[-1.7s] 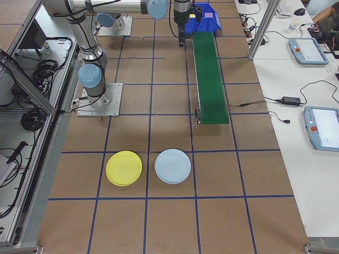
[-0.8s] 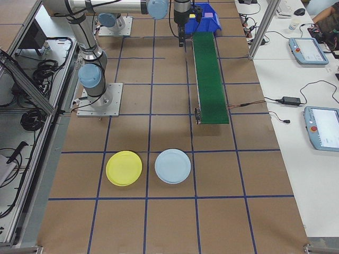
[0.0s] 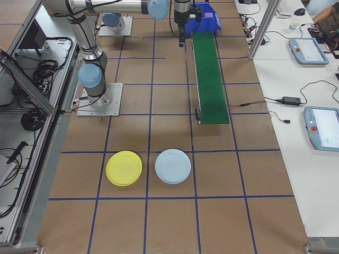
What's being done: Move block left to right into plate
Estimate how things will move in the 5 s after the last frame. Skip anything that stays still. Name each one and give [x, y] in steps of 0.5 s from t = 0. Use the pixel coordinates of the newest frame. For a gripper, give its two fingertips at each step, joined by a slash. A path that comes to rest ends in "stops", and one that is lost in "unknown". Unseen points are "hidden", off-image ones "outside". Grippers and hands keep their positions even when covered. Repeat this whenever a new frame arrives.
purple block: [209, 16] [209, 16] [209, 16] [208, 14] [207, 10] [206, 6] [204, 14] [202, 30] [203, 37] [203, 39] [204, 41]
robot's left gripper: outside/[209, 4] [210, 8]/[211, 15] [211, 13]/[212, 20] [211, 20]/[211, 24] [212, 20]/[212, 23] [211, 7]/[211, 10] [206, 14]/[206, 17] [204, 32]/[204, 37] [206, 30]/[206, 37] [208, 13]/[208, 20] [205, 3]/[206, 10]

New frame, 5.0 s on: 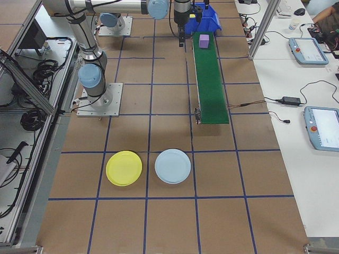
purple block: [204, 41] [204, 45] [205, 48] [206, 52] [206, 55] [206, 59] [207, 62] hidden hidden hidden hidden
yellow block: [192, 17] [192, 17] [192, 17] hidden hidden hidden [203, 16] [200, 29] [203, 35] [205, 39] [205, 42]
robot's left gripper: [205, 3]/[206, 10] [199, 5]/[200, 12] [195, 12]/[196, 19] [192, 21]/[193, 25] [193, 21]/[193, 23] [200, 10]/[201, 12] [203, 19]/[204, 22] [201, 31]/[201, 36] [204, 28]/[204, 36] [201, 12]/[201, 19] outside/[189, 3]
robot's right gripper: [181, 35]/[181, 46] [181, 36]/[182, 46] [181, 36]/[182, 46] [181, 36]/[182, 47] [188, 37]/[189, 50] [202, 56]/[202, 70] [211, 76]/[211, 91] [211, 83]/[211, 97] [210, 81]/[210, 95] stops

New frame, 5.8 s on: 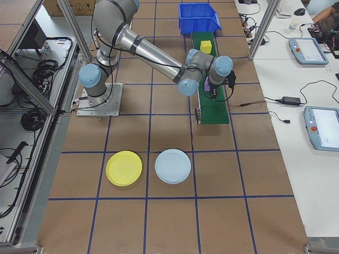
purple block: [210, 85] [210, 88] [211, 92] [212, 96] [212, 100] [199, 122] [182, 147] [173, 159] [169, 163] stops
yellow block: [206, 47] [207, 50] [207, 53] [208, 57] [208, 60] [209, 64] [209, 68] [209, 72] [210, 76] hidden hidden
robot's right gripper: [211, 81]/[211, 95] [211, 81]/[212, 96] [212, 84]/[212, 98] [211, 94]/[211, 100] [211, 100]/[212, 104] [206, 115]/[207, 120] [182, 147]/[183, 152] [171, 151]/[173, 168] [172, 151]/[174, 168] [194, 119]/[195, 134] [206, 94]/[208, 109]

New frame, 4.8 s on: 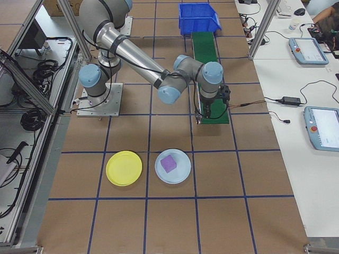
yellow block: hidden hidden [212, 94] [210, 97] [205, 104] [194, 117] [165, 142] [135, 157] [128, 160] stops
robot's right gripper: [205, 101]/[206, 115] [210, 85]/[211, 99] [214, 82]/[215, 96] [215, 90]/[217, 101] [213, 102]/[214, 104] [195, 116]/[196, 119] [158, 147]/[158, 150] [133, 155]/[132, 161] [130, 152]/[126, 169] [131, 151]/[127, 168] [164, 125]/[163, 141]

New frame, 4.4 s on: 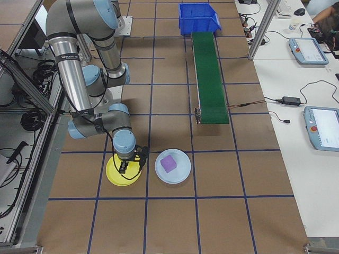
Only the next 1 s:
robot's right gripper: [130, 152]/[126, 169] [159, 131]/[157, 147] [186, 81]/[187, 94]

